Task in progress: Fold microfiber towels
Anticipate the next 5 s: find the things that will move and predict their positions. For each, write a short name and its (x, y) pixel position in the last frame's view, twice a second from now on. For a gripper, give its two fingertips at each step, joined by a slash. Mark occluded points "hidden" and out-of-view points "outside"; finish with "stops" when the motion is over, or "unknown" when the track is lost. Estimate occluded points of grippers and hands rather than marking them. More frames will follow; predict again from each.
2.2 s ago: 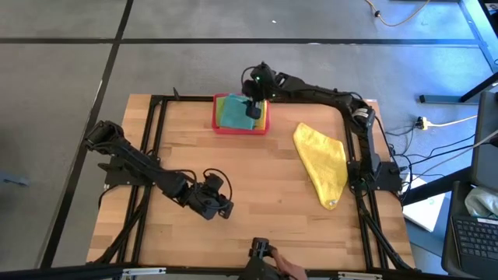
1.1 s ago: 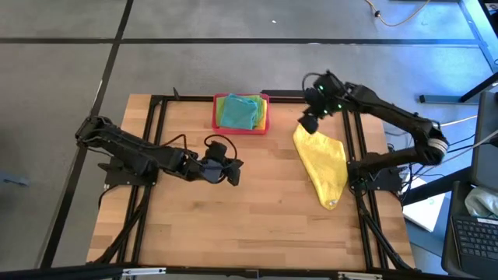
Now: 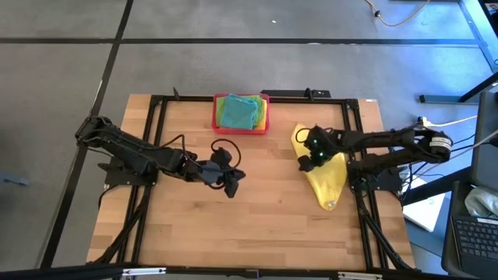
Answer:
yellow microfiber towel: (321, 163) (317, 166) (317, 166) (313, 170) (299, 185) (295, 189) (294, 193) (290, 208) stops
robot's left gripper: (244, 173)/(245, 175) (243, 181)/(244, 183) (241, 189)/(242, 191) (243, 183)/(244, 185) (241, 173)/(242, 174) (246, 172)/(248, 177) (261, 166)/(263, 172) (247, 181)/(247, 187) (242, 183)/(242, 189) stops
robot's right gripper: (300, 170)/(307, 167) (284, 172)/(291, 171) (283, 176)/(289, 173) (309, 161)/(315, 157) (290, 186)/(291, 184) (285, 206)/(285, 205) (288, 193)/(288, 192) (283, 205)/(283, 205) stops

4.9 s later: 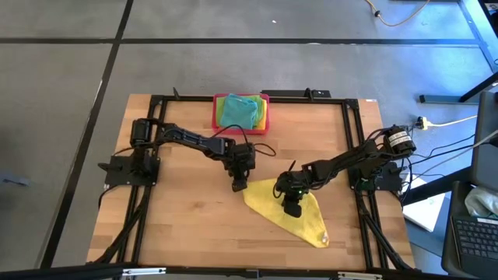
yellow microfiber towel: (290, 208) (290, 208) (290, 208) (290, 208) (289, 205) (279, 193) (272, 184) (266, 181) (252, 179) (241, 183) (240, 194)
robot's left gripper: (245, 181)/(246, 187) (244, 189)/(245, 194) (243, 190)/(243, 191) (249, 189)/(249, 189) (258, 179)/(258, 179) (265, 159)/(265, 159) (257, 152)/(257, 152) (259, 152)/(259, 152) (237, 159)/(237, 159) (251, 157)/(251, 157) (224, 167)/(224, 167)
robot's right gripper: (283, 206)/(283, 206) (283, 206)/(283, 206) (282, 200)/(282, 199) (295, 171)/(295, 170) (284, 173)/(283, 171) (271, 170)/(267, 163) (256, 151)/(251, 141) (260, 162)/(253, 152) (259, 154)/(252, 145) (253, 153)/(249, 143) (251, 149)/(248, 140)

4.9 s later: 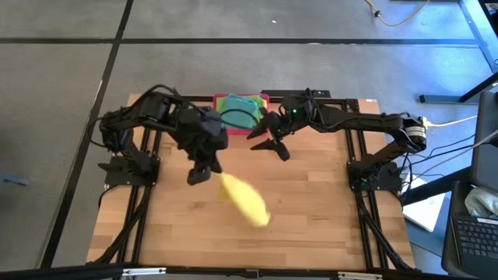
yellow microfiber towel: (244, 199) (223, 178) (215, 208) (211, 229) (223, 216) (234, 212) (245, 210) (251, 208) (251, 208) (250, 205) (247, 200)
robot's left gripper: (221, 172)/(221, 172) (233, 152)/(233, 152) (227, 187)/(227, 187) (214, 192)/(214, 192) (230, 183)/(230, 183) (238, 203)/(238, 203) (240, 197)/(240, 197) (240, 196)/(240, 196) (233, 194)/(233, 194) (233, 190)/(233, 190) (231, 190)/(231, 190)
robot's right gripper: (251, 149)/(247, 139) (256, 167)/(253, 159) (248, 152)/(242, 142) (260, 190)/(258, 184) (268, 205)/(265, 199) (265, 187)/(259, 180) (255, 197)/(248, 189) (250, 205)/(242, 197) (263, 211)/(255, 204) (272, 209)/(266, 203) (275, 205)/(273, 203)

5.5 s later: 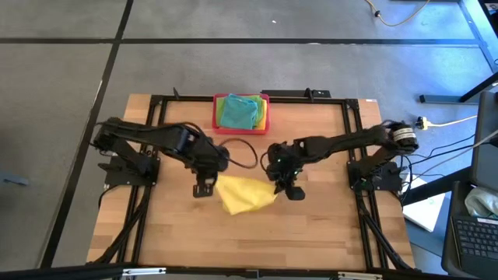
yellow microfiber towel: (244, 194) (260, 198) (275, 202) (289, 204) (298, 202) (308, 201) (318, 209) (295, 211) (294, 204) (301, 205) (306, 195)
robot's left gripper: (214, 176)/(214, 176) (201, 175)/(201, 175) (207, 189)/(207, 189) (259, 161)/(257, 167) (288, 166)/(284, 173) (309, 168)/(305, 174) (316, 172)/(311, 178) (319, 181)/(313, 187) (305, 194)/(299, 196) (309, 195)/(303, 198) (318, 187)/(314, 193)
robot's right gripper: (275, 196)/(275, 195) (283, 182)/(283, 181) (292, 196)/(292, 196) (294, 194)/(294, 194) (312, 193)/(311, 193) (330, 195)/(329, 195) (334, 201)/(334, 200) (313, 201)/(312, 200) (319, 194)/(319, 193) (318, 191)/(318, 190) (318, 188)/(318, 188)

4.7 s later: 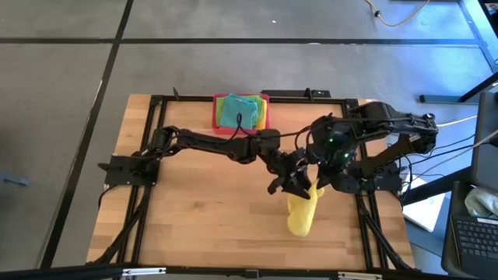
yellow microfiber towel: (303, 208) (308, 187) (303, 193) (300, 197) (299, 196) (295, 199) (288, 210) (277, 198) (276, 194) (268, 202) (258, 212)
robot's left gripper: (313, 194)/(308, 199) (319, 185)/(315, 191) (311, 194)/(307, 199) (299, 193)/(296, 196) (281, 199)/(280, 201) (276, 196)/(276, 196) (258, 215)/(258, 215) (254, 191)/(254, 191) (241, 181)/(241, 181) (237, 177)/(237, 177) (229, 195)/(229, 195)
robot's right gripper: (317, 190)/(317, 189) (319, 188)/(319, 188) (324, 188)/(324, 188) (324, 188)/(324, 188) (323, 187)/(323, 186) (321, 185)/(321, 184) (317, 201)/(317, 200) (305, 190)/(305, 189) (306, 189)/(306, 189) (304, 187)/(303, 187) (298, 192)/(298, 191)

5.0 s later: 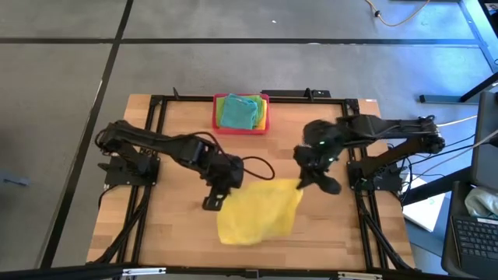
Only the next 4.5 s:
yellow microfiber towel: (258, 212) (256, 208) (253, 205) (251, 204) stops
robot's left gripper: (229, 195)/(229, 195) (227, 180)/(227, 180) (231, 177)/(231, 177) (228, 191)/(228, 191) (221, 199)/(222, 202) (220, 199)/(220, 204) (228, 188)/(228, 193) (226, 195)/(225, 199) (225, 193)/(224, 197) (223, 193)/(222, 197)
robot's right gripper: (298, 192)/(298, 191) (295, 175)/(295, 175) (285, 181)/(285, 181) (284, 204)/(283, 204) (285, 212)/(284, 209) (293, 204)/(291, 199) (279, 190)/(278, 185) (284, 190)/(282, 186) (281, 195)/(280, 191) (282, 199)/(281, 195)

